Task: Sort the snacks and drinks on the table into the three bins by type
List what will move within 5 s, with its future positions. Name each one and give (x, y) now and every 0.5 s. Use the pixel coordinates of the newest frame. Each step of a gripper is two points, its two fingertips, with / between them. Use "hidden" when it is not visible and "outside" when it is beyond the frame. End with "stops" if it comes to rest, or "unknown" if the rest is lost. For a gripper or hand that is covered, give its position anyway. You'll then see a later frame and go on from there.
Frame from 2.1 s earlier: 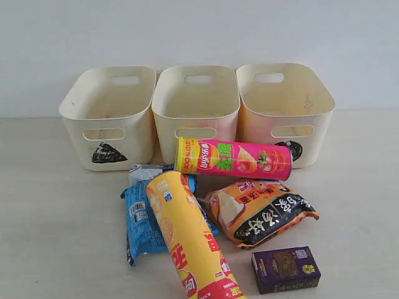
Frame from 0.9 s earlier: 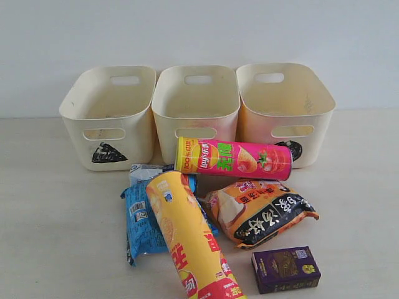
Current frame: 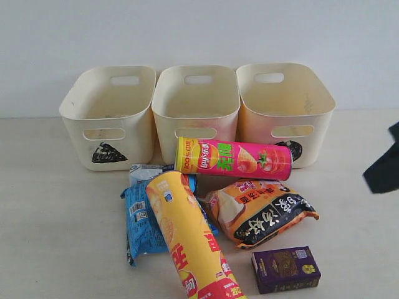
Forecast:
purple snack box: (286, 270) (286, 270) (286, 270) (286, 269) (295, 272) (295, 249) (261, 179) (228, 109) (202, 90) (190, 136) (190, 136)
robot's right gripper: (374, 176)/(374, 176) (340, 294)/(360, 242) (285, 279)/(287, 225) (279, 297)/(281, 247) (285, 294)/(285, 266) (318, 268)/(314, 238) (211, 78)/(230, 58) (202, 67)/(222, 60) (193, 80)/(226, 69) (210, 49)/(213, 49) (240, 98)/(241, 98)

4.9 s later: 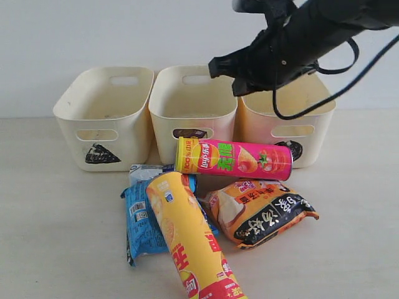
orange noodle bag: (259, 212) (259, 212) (259, 212) (259, 212) (259, 212) (259, 212) (254, 210) (245, 203) (246, 204) (259, 215) (293, 213)
yellow chips can: (193, 243) (193, 243) (193, 243) (193, 243) (193, 243) (193, 243) (193, 243) (193, 243) (191, 246) (186, 249) (185, 249)
pink chips can: (234, 159) (234, 159) (234, 159) (234, 159) (234, 159) (234, 159) (234, 159) (228, 155) (223, 154) (219, 155) (222, 161)
robot's right gripper: (235, 90)/(235, 90) (290, 145)/(290, 146) (326, 229)/(326, 229) (308, 178)/(308, 178) (300, 211)/(312, 244) (268, 218)/(282, 259) (261, 194)/(271, 232) (252, 188)/(266, 216) (254, 200)/(262, 213) (273, 206)/(284, 217) (302, 206)/(317, 212)

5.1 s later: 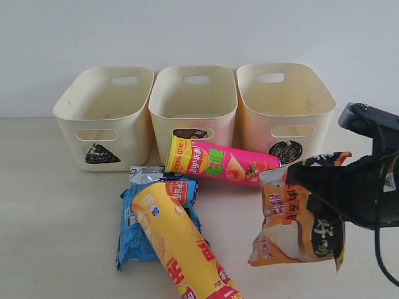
orange noodle bag: (300, 212) (334, 153) (323, 121) (312, 89) (302, 71) (298, 105) stops
robot's right gripper: (310, 205)/(326, 210) (349, 156)/(366, 153) (323, 17)/(338, 6) (316, 31)/(328, 25) (297, 61)/(320, 52) (316, 41)/(323, 39) (336, 70)/(336, 70) outside outside outside outside

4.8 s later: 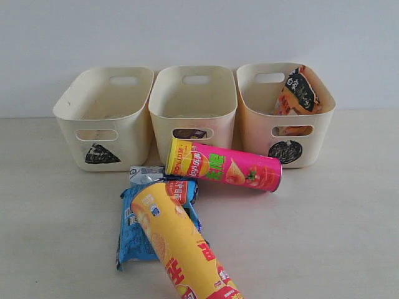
yellow chips can: (185, 249) (185, 249) (185, 249) (185, 249) (185, 249) (185, 249) (185, 249) (185, 249) (185, 249) (183, 253) (185, 240)
robot's left gripper: outside outside outside outside outside (38, 157)/(41, 159) (107, 206)/(109, 208) (146, 239)/(148, 240) (142, 253)/(202, 236) (159, 265)/(211, 231) (169, 269)/(204, 242)

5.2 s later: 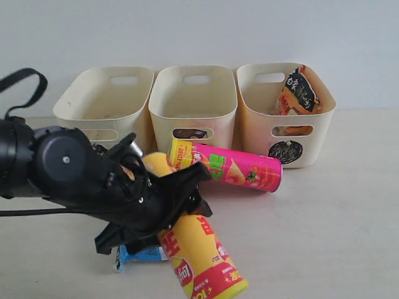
yellow chips can: (188, 229) (122, 138) (32, 25) (69, 34) (95, 45) (107, 75) (116, 103) (121, 102) (126, 101) stops
robot's left gripper: (172, 243)/(208, 216) (117, 136)/(160, 132) (21, 6)/(66, 8) (59, 17)/(95, 18) (88, 35)/(119, 42) (91, 72)/(121, 76) (67, 35)/(103, 37) (82, 48)/(85, 48) (170, 100)/(171, 101) (193, 144)/(193, 147) (222, 138)/(220, 184)

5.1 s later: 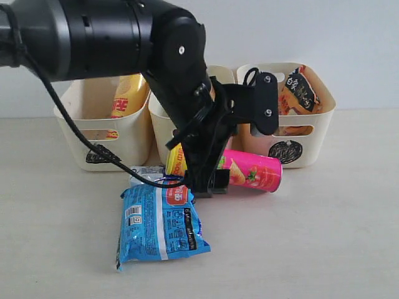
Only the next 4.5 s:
pink chips can: (224, 166) (224, 166) (222, 165) (219, 163) (217, 162) (216, 161) (217, 160) (220, 155) (224, 155) (184, 118)
robot's left gripper: (225, 139)/(223, 191) (246, 139)/(242, 191) (252, 148)/(241, 196) (253, 164)/(251, 177) (239, 170)/(237, 183) (236, 142)/(229, 180) (224, 144)/(215, 179) (223, 144)/(216, 177) (233, 138)/(232, 179) (202, 106)/(223, 144)

